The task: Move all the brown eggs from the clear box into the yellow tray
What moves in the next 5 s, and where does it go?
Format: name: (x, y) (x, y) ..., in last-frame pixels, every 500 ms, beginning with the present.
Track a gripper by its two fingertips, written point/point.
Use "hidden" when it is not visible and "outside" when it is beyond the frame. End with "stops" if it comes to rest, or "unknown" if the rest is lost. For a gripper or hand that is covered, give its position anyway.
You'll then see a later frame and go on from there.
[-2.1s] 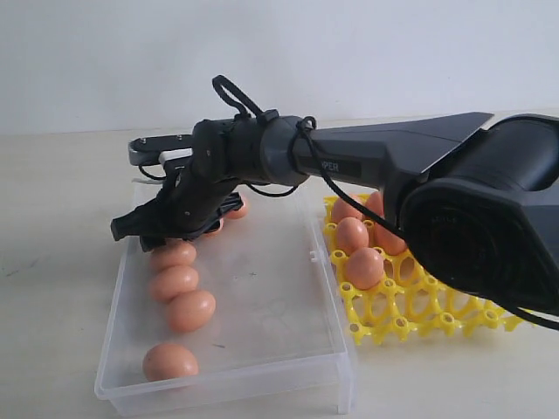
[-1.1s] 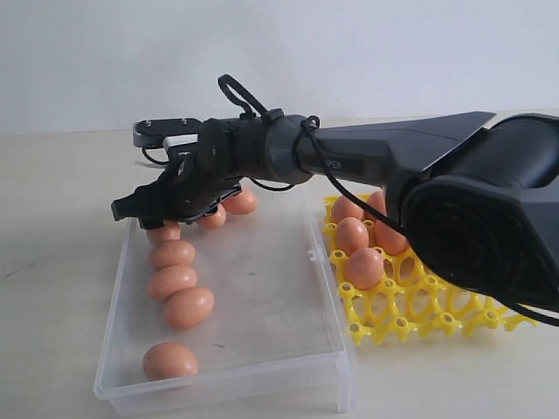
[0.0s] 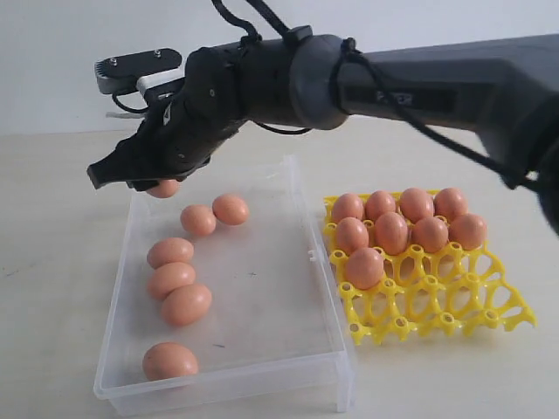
brown egg: (162, 184) (297, 180) (404, 177) hidden (404, 266) stops
brown egg: (231, 209) (224, 215) (218, 220) stops
brown egg: (198, 220) (191, 224) (186, 228) stops
robot's right gripper: (130, 178)/(167, 164) (234, 150)/(275, 133) (373, 187)/(414, 177) (370, 221)/(409, 213) (379, 231)/(418, 225) (381, 237)/(419, 231) (376, 230)/(419, 224) (369, 227)/(415, 221) (276, 189)/(282, 187) (201, 200)/(231, 187) (199, 206)/(228, 194)

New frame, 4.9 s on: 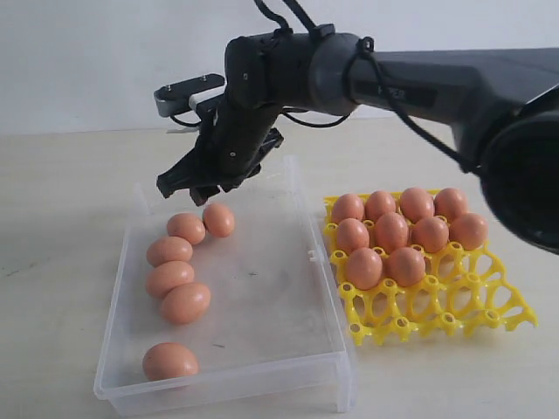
brown egg: (218, 220) (218, 220) (217, 222) (217, 224) (221, 215) (225, 180) hidden hidden hidden hidden (448, 255)
brown egg: (186, 228) (186, 228) (179, 230) (174, 232) stops
robot's right gripper: (196, 200)/(225, 187) (195, 206)/(225, 195) (192, 212)/(225, 201) (195, 224)/(227, 213) (199, 222)/(229, 210) (218, 186)/(250, 172) (398, 213)/(437, 210) (408, 217)/(446, 214) (424, 218)/(463, 216) stops

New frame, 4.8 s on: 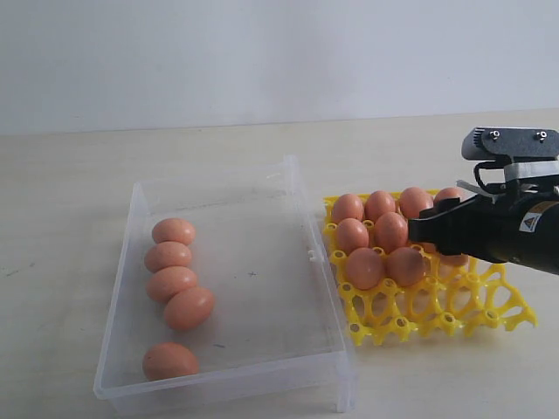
brown egg: (452, 251) (443, 263) (443, 263) (443, 263) (443, 263) (443, 263) (443, 263) hidden hidden hidden hidden
robot's right gripper: (421, 220)/(466, 218) (420, 219)/(467, 219) (381, 145)/(382, 145) outside (440, 170)/(454, 167) (215, 217)/(250, 201) (161, 235)/(199, 217) (150, 252)/(188, 237) (140, 271)/(168, 241) (153, 268)/(174, 234) (143, 275)/(157, 233)

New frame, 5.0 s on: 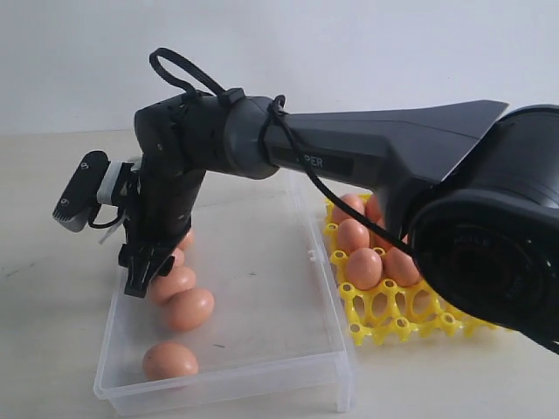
brown egg: (174, 236) (180, 225) (187, 214) (187, 213) (181, 221) (178, 221) (158, 216) stops
brown egg: (163, 260) hidden (164, 251) (175, 200) hidden (406, 190) hidden hidden hidden hidden (481, 261)
brown egg: (172, 285) (190, 286) (202, 275) (204, 260) (197, 241) (194, 238) (190, 230) (187, 226) stops
brown egg: (190, 309) (195, 330) (197, 336) (194, 339) stops
brown egg: (170, 363) (167, 369) (165, 372) stops
robot's right gripper: (143, 275)/(157, 233) (149, 292)/(161, 252) (146, 283)/(157, 248) (138, 203)/(165, 175) (241, 156)/(279, 143) (382, 198)/(424, 193) (456, 220)/(499, 223) (458, 236)/(501, 238) stops

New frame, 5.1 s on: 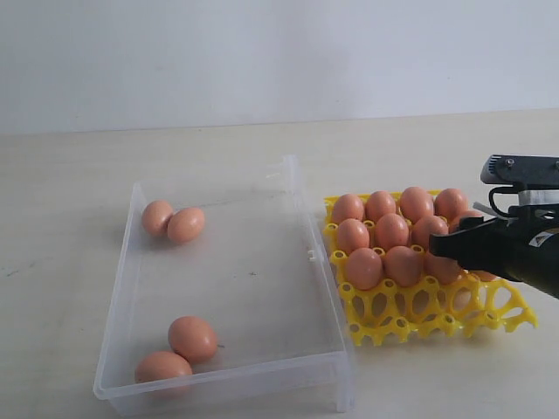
robot's right gripper: (456, 234)/(505, 236) (455, 233)/(505, 235) (454, 220)/(464, 220) (417, 184)/(419, 183) (404, 190)/(413, 188) (399, 190)/(409, 189) (225, 189)/(262, 178) (108, 303)/(154, 274) (146, 324)/(184, 291) (155, 332)/(191, 299) (163, 340)/(197, 306)

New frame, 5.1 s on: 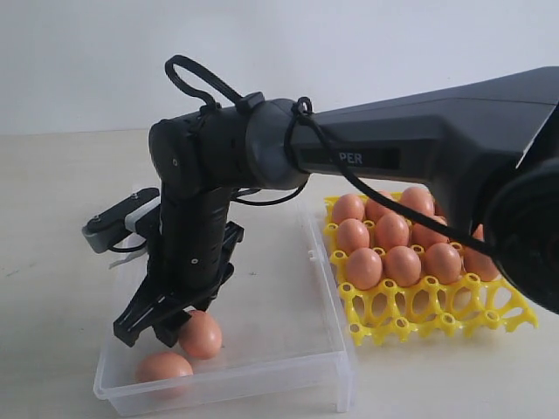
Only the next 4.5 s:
brown egg: (200, 334) (200, 333) (190, 323) (177, 311) hidden (364, 208) (394, 257) (376, 271) (358, 276) (359, 277)
robot's right gripper: (164, 340)/(198, 306) (174, 346)/(209, 313) (168, 340)/(204, 312) (129, 261)/(168, 235) (195, 207)/(236, 187) (365, 224)/(408, 219) (368, 256)/(410, 251) (352, 267)/(391, 263) (335, 276)/(374, 272) (336, 279)/(375, 274)

